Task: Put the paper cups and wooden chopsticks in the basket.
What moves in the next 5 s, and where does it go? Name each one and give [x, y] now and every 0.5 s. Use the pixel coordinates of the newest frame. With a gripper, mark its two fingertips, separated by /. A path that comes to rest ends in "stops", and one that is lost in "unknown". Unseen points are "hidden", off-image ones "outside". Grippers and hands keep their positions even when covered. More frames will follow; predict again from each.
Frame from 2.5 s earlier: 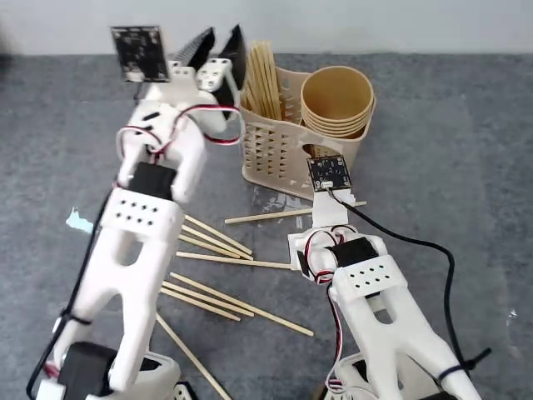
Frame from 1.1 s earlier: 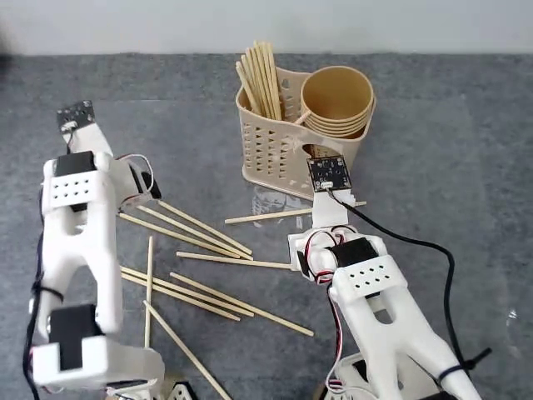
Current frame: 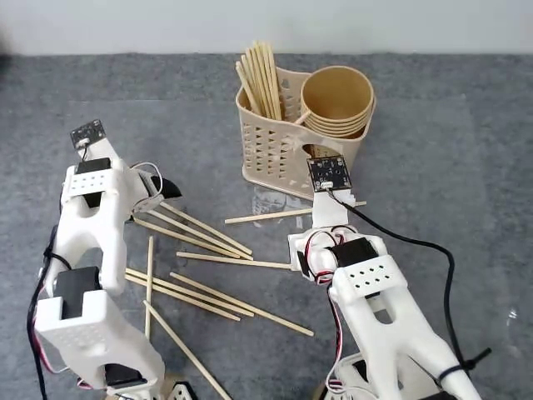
wooden chopstick: [192, 220] [191, 222] [189, 225] [189, 225] [183, 229] [160, 239] [174, 211] [183, 127] [199, 57] [236, 57] [252, 103]
wooden chopstick: [191, 231] [190, 230] [190, 230] [190, 230] [184, 236] [167, 253] [186, 250] stops
wooden chopstick: [177, 235] [174, 233] [172, 231] [173, 231] [170, 233] [154, 246] [166, 242] stops
wooden chopstick: [247, 262] [247, 262] [247, 262] [247, 262] [236, 281] [192, 357] stops
wooden chopstick: [242, 304] [242, 304] [242, 304] [242, 304] [234, 317] [202, 369] stops
wooden chopstick: [182, 290] [182, 290] [182, 290] [182, 290] [176, 300] [151, 342] stops
wooden chopstick: [170, 292] [170, 292] [170, 292] [170, 292] [164, 302] [140, 342] stops
wooden chopstick: [148, 303] [148, 303] [148, 303] [148, 303] [139, 312] [104, 346] stops
wooden chopstick: [193, 358] [193, 358] [193, 358] [193, 358] [191, 362] [180, 375] stops
left gripper: [133, 221]/[182, 196] [127, 211]/[162, 195] [122, 202]/[143, 193] [129, 221]/[171, 202] [138, 219]/[161, 212] [146, 213]/[154, 212] [159, 178]/[167, 176] [163, 85]/[172, 82] [175, 9]/[183, 5] [214, 6]/[226, 2] [226, 21]/[254, 15]

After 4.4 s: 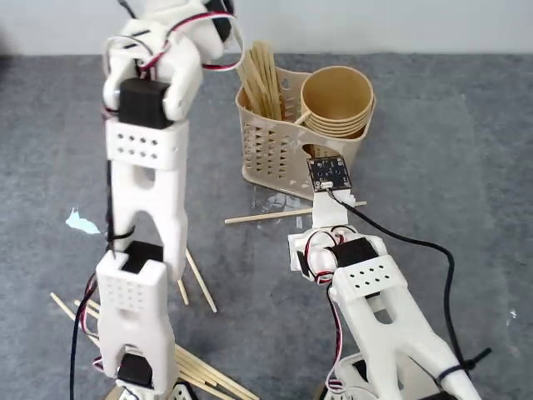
wooden chopstick: [232, 47] [252, 98] [252, 112] stops
wooden chopstick: [186, 250] [186, 250] [186, 250] [186, 250] [186, 250] [186, 250] [174, 254] [169, 215] [181, 139] [219, 41] [239, 71]
left gripper: [208, 3]/[217, 0] [238, 15]/[266, 9] [160, 56]/[187, 50] [129, 150]/[155, 144] [143, 213]/[176, 207] [152, 223]/[182, 218] [155, 222]/[171, 220] [156, 181]/[165, 179] [161, 106]/[169, 103] [182, 0]/[190, 0] [216, 9]/[226, 7]

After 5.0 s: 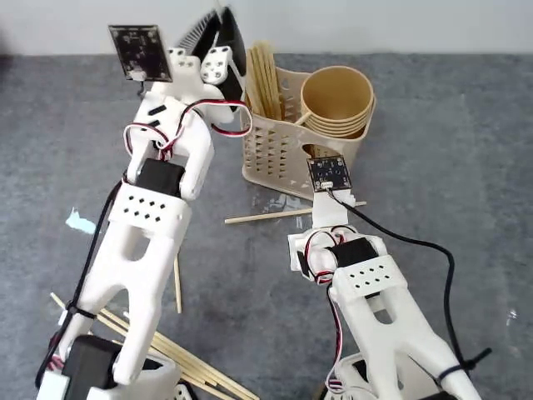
wooden chopstick: [239, 71] [252, 111] [253, 115] stops
wooden chopstick: [175, 245] [175, 245] [175, 245] [175, 245] [177, 245] [176, 233] [181, 186] [208, 107] [233, 48] [248, 76] [259, 107]
left gripper: [216, 9]/[226, 7] [204, 26]/[226, 23] [144, 119]/[168, 113] [152, 183]/[173, 179] [164, 205]/[179, 204] [165, 187]/[174, 186] [166, 137]/[175, 135] [184, 62]/[192, 60] [203, 2]/[213, 0] [199, 9]/[218, 5] [85, 48]/[111, 41]

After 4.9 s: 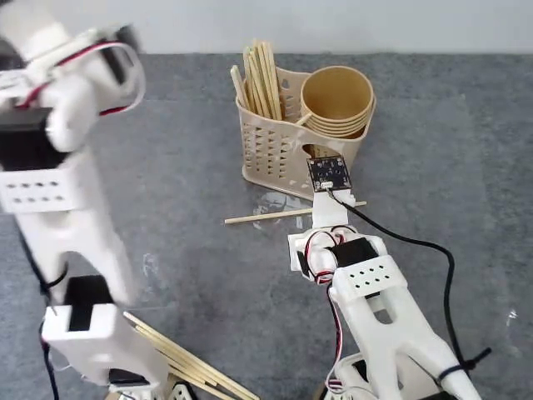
wooden chopstick: [192, 357] [192, 357] [192, 357] [192, 357] [192, 357] [192, 357] [193, 354] [203, 339] [208, 324] [217, 310] [217, 310]
wooden chopstick: [202, 369] [202, 369] [202, 369] [202, 369] [202, 369] [202, 369] [203, 367] [212, 357] [219, 340] [218, 332] [210, 344]
wooden chopstick: [151, 342] [151, 342] [151, 342] [151, 342] [151, 342] [151, 342] [151, 342] [152, 341] [156, 334] stops
wooden chopstick: [140, 342] [140, 342] [140, 342] [140, 342] [140, 342] [140, 342] [140, 342] [140, 342] [144, 334] [145, 330] [146, 329]
left gripper: [104, 32]/[131, 25] [7, 112]/[32, 104] outside outside outside outside outside outside outside outside outside
right gripper: [313, 255]/[325, 253] [275, 285]/[285, 280] [247, 342]/[253, 333] [215, 382]/[219, 373] [214, 383]/[218, 374] [215, 382]/[219, 372] [217, 378]/[221, 369] [219, 363]/[223, 354] [240, 340]/[245, 332] [246, 330]/[252, 322] [214, 355]/[220, 346]

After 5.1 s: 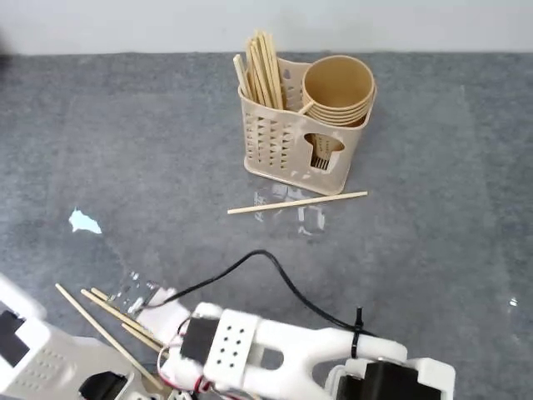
wooden chopstick: [217, 310] hidden [208, 319] [218, 310] [226, 303] stops
wooden chopstick: [157, 330] [157, 330] [157, 330] [164, 321] [169, 315] [164, 321] [160, 327] stops
right gripper: [208, 360]/[213, 351] [212, 365]/[217, 356] [218, 354]/[223, 345] [216, 350]/[221, 341] [215, 350]/[220, 341] [214, 365]/[218, 356] [213, 380]/[217, 371] [220, 382]/[225, 373] [227, 385]/[232, 376] [227, 383]/[232, 375] [228, 390]/[233, 382]

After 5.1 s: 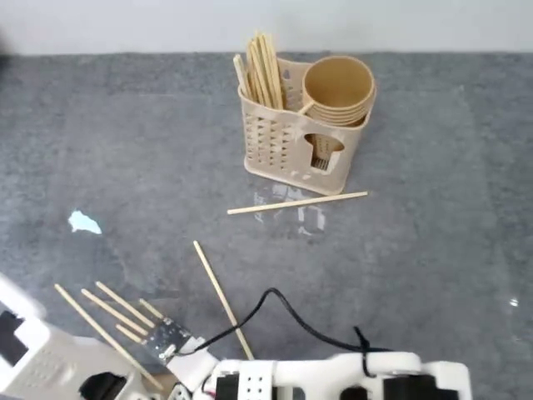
wooden chopstick: [226, 303] [233, 300] [236, 298] [235, 298] [239, 295] [244, 288] [242, 284] [245, 276] [252, 265] stops
wooden chopstick: [205, 346] [216, 330] [222, 320] [222, 318] [228, 310] [237, 296] [239, 287] [243, 277] [250, 266] stops
wooden chopstick: [160, 327] [167, 314] [170, 306] [170, 306] [176, 296] [185, 281] [186, 275] [190, 264] [197, 250] stops
wooden chopstick: [146, 332] [151, 317] [156, 307] [157, 306] [160, 300] [166, 289] [170, 279] [173, 271] [174, 265] stops
wooden chopstick: [182, 371] [187, 343] [190, 326] [190, 324] [193, 317] [198, 305] [203, 293] [208, 283] [214, 277] stops
right gripper: [228, 392]/[233, 383] [232, 359]/[238, 351] [227, 339]/[233, 330] [218, 334]/[224, 325] [230, 318]/[236, 310] [239, 302]/[246, 294] [233, 297]/[239, 290] [233, 291]/[239, 284] [240, 283]/[246, 276] [233, 281]/[240, 273] [210, 276]/[217, 268]

